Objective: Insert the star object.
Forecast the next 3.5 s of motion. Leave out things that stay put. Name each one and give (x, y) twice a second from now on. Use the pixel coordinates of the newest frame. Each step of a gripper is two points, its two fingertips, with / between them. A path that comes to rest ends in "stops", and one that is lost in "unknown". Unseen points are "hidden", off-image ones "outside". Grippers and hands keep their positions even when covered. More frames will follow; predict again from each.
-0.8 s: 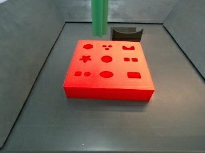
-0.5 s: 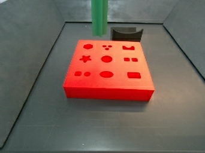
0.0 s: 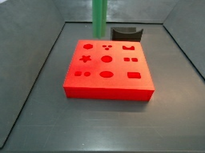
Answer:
green star peg: (100, 11) (98, 21) (88, 27) (87, 30) (85, 32) (84, 35) (84, 42) (83, 47)
gripper: outside (90, 3)/(107, 6) (79, 11)/(96, 14) (78, 15)/(94, 18) (77, 19)/(93, 22) (76, 23)/(92, 26) (76, 31)/(91, 34) (76, 37)/(91, 41)

